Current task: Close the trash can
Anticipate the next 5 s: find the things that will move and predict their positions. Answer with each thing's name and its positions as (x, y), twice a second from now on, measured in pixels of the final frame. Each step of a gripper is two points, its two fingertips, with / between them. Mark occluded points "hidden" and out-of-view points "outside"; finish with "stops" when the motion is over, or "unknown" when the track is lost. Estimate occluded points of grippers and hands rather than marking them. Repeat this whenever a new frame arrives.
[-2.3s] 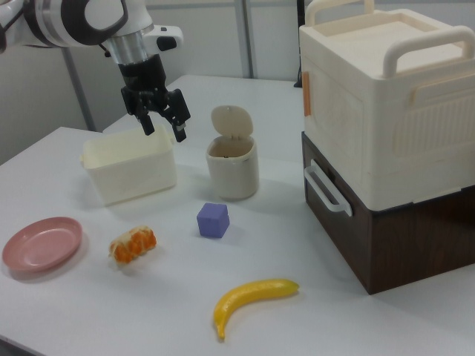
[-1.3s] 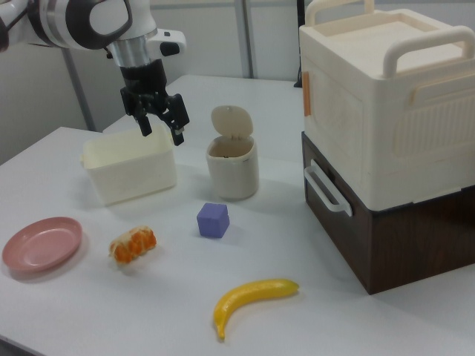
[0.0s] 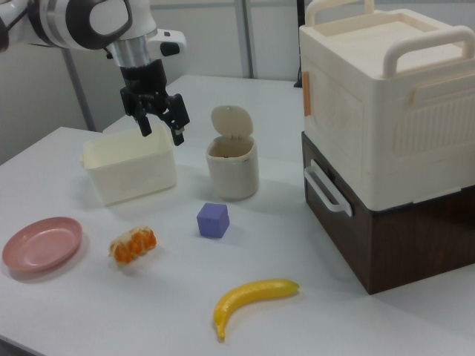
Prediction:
gripper: (180, 142)/(150, 134) (179, 144)/(151, 140) (186, 120)/(185, 120) (186, 120)/(185, 120) (188, 116)/(187, 116) (192, 112)/(191, 111) (192, 112)/(191, 111) (193, 109)/(193, 109) (206, 98)/(206, 98) (217, 101)/(216, 101) (217, 101)/(217, 101)

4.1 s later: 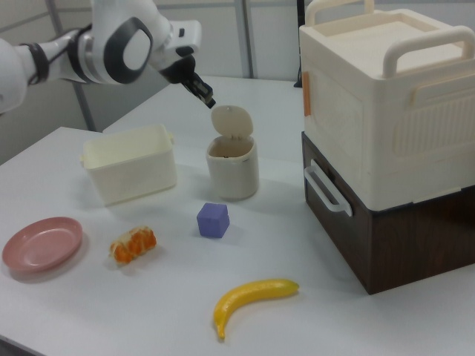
small white trash can: (233, 155) (233, 155) (233, 155) (233, 155) (233, 155) (233, 155) (233, 156) (233, 157) (233, 160) (233, 164) (233, 167)
gripper: (212, 104)/(212, 104) (217, 101)/(216, 101) (217, 101)/(216, 101) (215, 97)/(215, 97) (217, 89)/(217, 89) (223, 77)/(223, 76) (230, 93)/(230, 93) (233, 104)/(233, 104) (230, 124)/(230, 124) (232, 149)/(231, 149) (230, 153)/(229, 153)

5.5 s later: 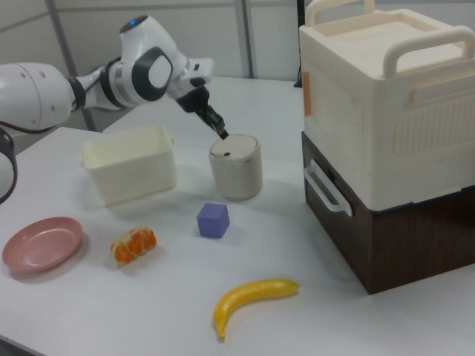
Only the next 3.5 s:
gripper: (226, 136)/(226, 136) (198, 138)/(198, 138) (169, 136)/(168, 136) (164, 142)/(163, 141) (168, 144)/(160, 141) (175, 142)/(145, 132) (171, 140)/(141, 130) (170, 140)/(140, 131)

